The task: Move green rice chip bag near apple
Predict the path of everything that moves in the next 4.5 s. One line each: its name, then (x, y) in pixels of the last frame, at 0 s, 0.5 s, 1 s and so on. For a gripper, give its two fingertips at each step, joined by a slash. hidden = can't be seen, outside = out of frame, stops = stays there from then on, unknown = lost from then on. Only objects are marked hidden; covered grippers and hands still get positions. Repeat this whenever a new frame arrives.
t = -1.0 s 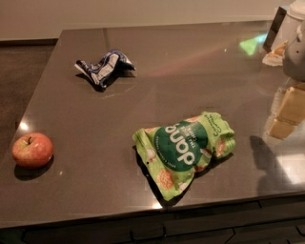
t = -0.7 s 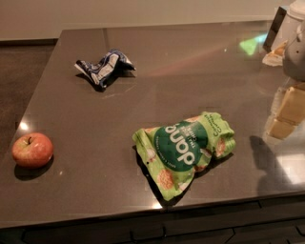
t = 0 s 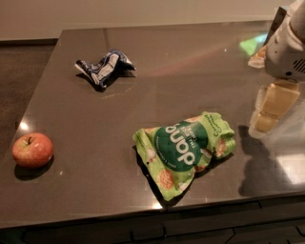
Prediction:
green rice chip bag: (181, 150) (181, 150) (181, 150) (178, 149) (169, 145) (160, 141) (140, 136) (123, 134) (112, 133) (106, 132)
robot gripper: (255, 136)/(249, 65) (240, 143)/(230, 80) (225, 150)/(211, 96) (211, 152)/(195, 107) (198, 143)/(185, 109) (185, 134)/(176, 111) (163, 128)/(157, 109) (145, 127)/(140, 108) (132, 126)/(129, 107) (126, 125)/(123, 107)

